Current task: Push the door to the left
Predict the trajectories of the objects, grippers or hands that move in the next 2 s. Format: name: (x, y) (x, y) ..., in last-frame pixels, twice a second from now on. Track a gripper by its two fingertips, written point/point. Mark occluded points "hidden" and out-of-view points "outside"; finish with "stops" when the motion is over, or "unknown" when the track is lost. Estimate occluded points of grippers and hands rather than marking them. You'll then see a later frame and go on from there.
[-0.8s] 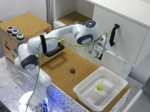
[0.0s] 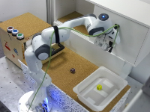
white sliding cabinet door with black handle: (117, 34) (117, 34) (117, 34) (116, 34) (112, 32)
gripper: (114, 43)/(106, 39) (117, 41)/(109, 37) (115, 39)/(109, 37) (112, 38)/(110, 37) (109, 36)/(106, 35)

